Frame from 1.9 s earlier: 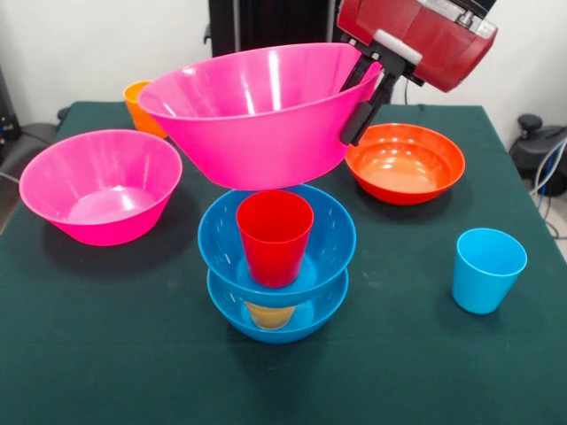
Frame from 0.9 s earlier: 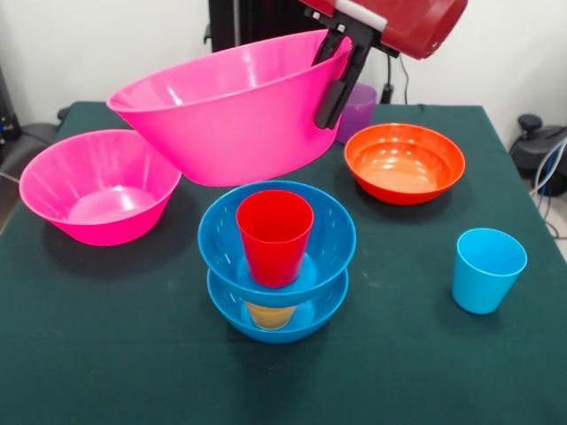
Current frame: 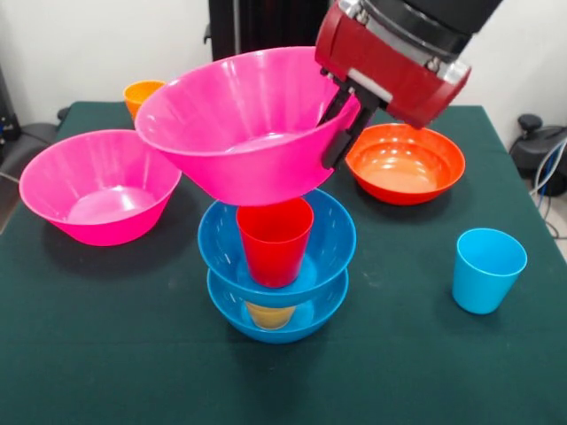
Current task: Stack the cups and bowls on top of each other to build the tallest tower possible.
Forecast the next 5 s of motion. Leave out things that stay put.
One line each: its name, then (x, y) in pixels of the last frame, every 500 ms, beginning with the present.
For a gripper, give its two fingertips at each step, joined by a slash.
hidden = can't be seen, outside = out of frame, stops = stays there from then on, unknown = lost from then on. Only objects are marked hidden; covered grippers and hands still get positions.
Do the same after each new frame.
large pink bowl: (249, 126) (251, 139) (265, 159) (275, 154) (268, 121) (268, 114) (276, 110) (274, 122) (269, 148) (270, 150) (271, 142)
gripper: (325, 162)/(325, 162) (324, 190)/(324, 190) (347, 220)/(347, 220) (362, 221)/(362, 221) (340, 190)/(340, 190) (339, 185)/(339, 185) (344, 183)/(344, 183) (347, 188)/(347, 188) (348, 213)/(348, 213) (347, 212)/(347, 212) (344, 205)/(344, 205)

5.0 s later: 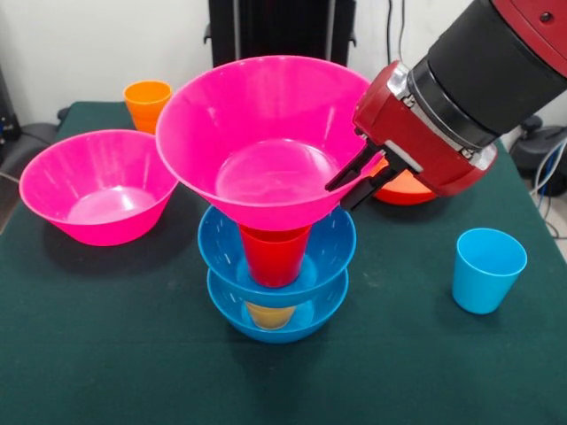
large pink bowl: (271, 142) (268, 143) (275, 149) (286, 151) (286, 146) (286, 137) (294, 133) (295, 135) (292, 150) (285, 156) (272, 156)
gripper: (344, 205)/(344, 205) (338, 204)/(338, 204) (342, 209)/(342, 209) (362, 210)/(362, 210) (360, 206)/(360, 206) (358, 196)/(358, 196) (371, 192)/(371, 192) (370, 192)/(370, 192) (369, 204)/(369, 204) (362, 213)/(362, 213) (344, 208)/(344, 208)

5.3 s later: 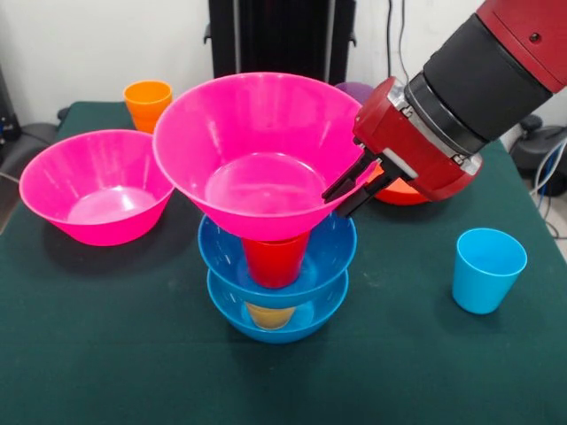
large pink bowl: (264, 155) (265, 156) (265, 156) (263, 153) (284, 150) (312, 154) (319, 158) (293, 148) (289, 145) (293, 146) (287, 132)
red cup: (276, 239) (276, 239) (276, 239) (275, 236) (276, 230) (276, 225) (275, 223) (259, 238) (252, 247) stops
gripper: (339, 211)/(339, 211) (338, 212)/(338, 212) (338, 212)/(338, 212) (339, 212)/(338, 211) (355, 228)/(322, 199) (356, 226)/(323, 197) (357, 226)/(324, 196) (342, 212)/(340, 210) (346, 213)/(345, 212) (351, 214)/(349, 213) (342, 202)/(341, 201)

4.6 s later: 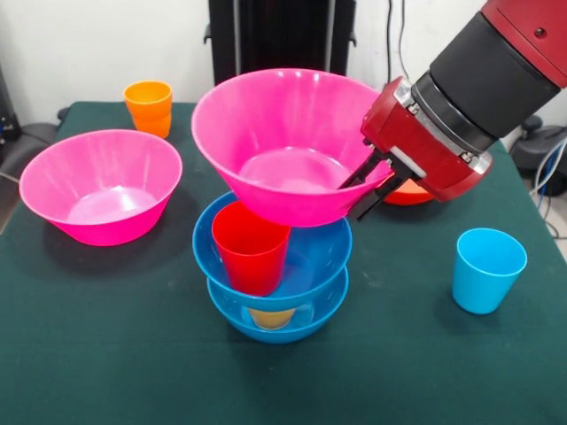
large pink bowl: (294, 146) (285, 128) (265, 117) (250, 129) (248, 164) (233, 171) (222, 180) (217, 183) (259, 182) (290, 166) (286, 141)
blue bowl: (272, 248) (272, 248) (272, 248) (272, 248) (272, 248) (266, 246) (261, 251) stops
gripper: (350, 214)/(349, 212) (339, 198)/(338, 197) (318, 180)/(317, 178) (307, 198)/(305, 197) (304, 236)/(303, 235) (296, 258)/(295, 257) (280, 263)/(279, 262) (277, 268)/(276, 267) (317, 257)/(316, 256) (355, 237)/(353, 236) (350, 210)/(348, 209)

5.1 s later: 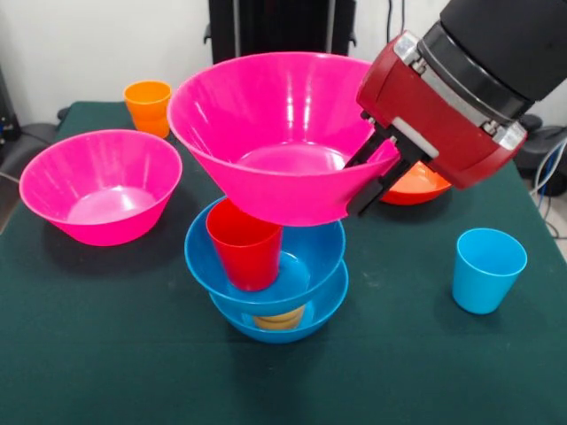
large pink bowl: (285, 138) (276, 115) (259, 105) (242, 105) (231, 127) (226, 139) (216, 145) (208, 151) (220, 160) (231, 166) (233, 167)
gripper: (349, 207)/(348, 206) (337, 182)/(336, 181) (317, 173)/(315, 172) (294, 174)/(293, 172) (288, 192)/(287, 190) (286, 201)/(284, 200) (275, 208)/(273, 207) (256, 213)/(255, 212) (270, 223)/(269, 222) (283, 230)/(282, 229) (288, 232)/(286, 231)

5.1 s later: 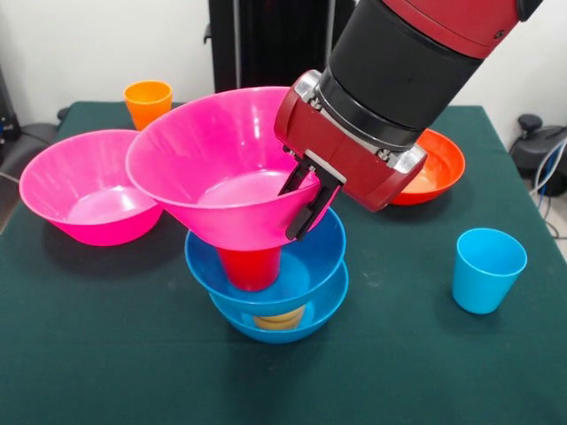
large pink bowl: (234, 167) (237, 167) (237, 163) (232, 158) (226, 149) (225, 145) (224, 143) (221, 148) (221, 152) stops
gripper: (288, 232)/(286, 231) (292, 232)/(291, 230) (292, 228)/(291, 227) (284, 224)/(283, 222) (276, 213)/(274, 212) (273, 209)/(272, 208) (269, 208)/(268, 207) (268, 213)/(266, 212) (267, 217)/(266, 215) stops

